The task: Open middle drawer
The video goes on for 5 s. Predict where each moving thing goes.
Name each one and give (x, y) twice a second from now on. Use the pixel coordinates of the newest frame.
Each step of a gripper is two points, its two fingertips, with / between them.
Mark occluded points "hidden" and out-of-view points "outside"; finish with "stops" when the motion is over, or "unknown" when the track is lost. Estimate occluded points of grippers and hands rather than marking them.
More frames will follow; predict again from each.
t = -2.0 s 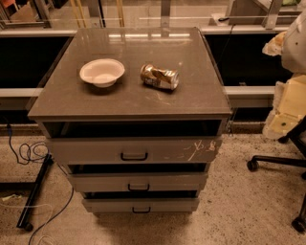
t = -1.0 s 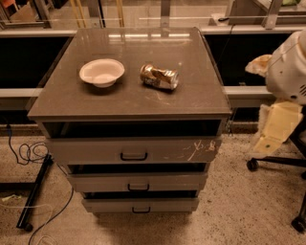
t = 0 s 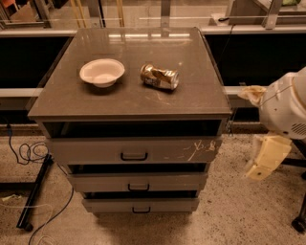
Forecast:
robot gripper: (238, 94)/(247, 177) (229, 112)/(239, 190) (223, 125)/(233, 199) (214, 135)/(224, 208) (206, 145)/(215, 217) (193, 161)/(197, 229) (183, 172)/(185, 234) (181, 173)/(182, 234) (175, 174)/(175, 232) (169, 175)/(168, 230) (166, 173)/(164, 226)

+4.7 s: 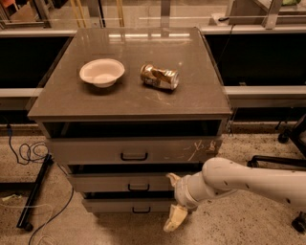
gray drawer with black handle: (138, 178) (138, 178) (138, 178) (138, 178) (138, 180) (137, 181) (137, 186) (137, 192) stops
robot gripper: (167, 175)/(165, 230) (166, 172)/(164, 224) (165, 169)/(162, 218) (163, 169)/(159, 216) (161, 171)/(158, 208) (159, 174)/(157, 197) (158, 184)/(158, 197) (158, 194)/(158, 204) (158, 196)/(158, 206) (159, 190)/(157, 212) (161, 184)/(158, 218)

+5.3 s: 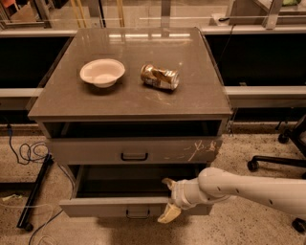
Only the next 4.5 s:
gray drawer with black handle: (137, 192) (137, 194) (136, 198) (136, 201) (136, 201) (136, 200) (136, 200) (136, 201) (135, 204) (135, 204)
robot gripper: (162, 180)/(159, 221) (160, 196)/(158, 216) (160, 207)/(160, 219) (160, 211)/(160, 223) (160, 211)/(160, 223) (162, 198)/(161, 236) (166, 191)/(164, 243) (166, 209)/(165, 243) (168, 218)/(166, 243) (172, 208)/(171, 243)

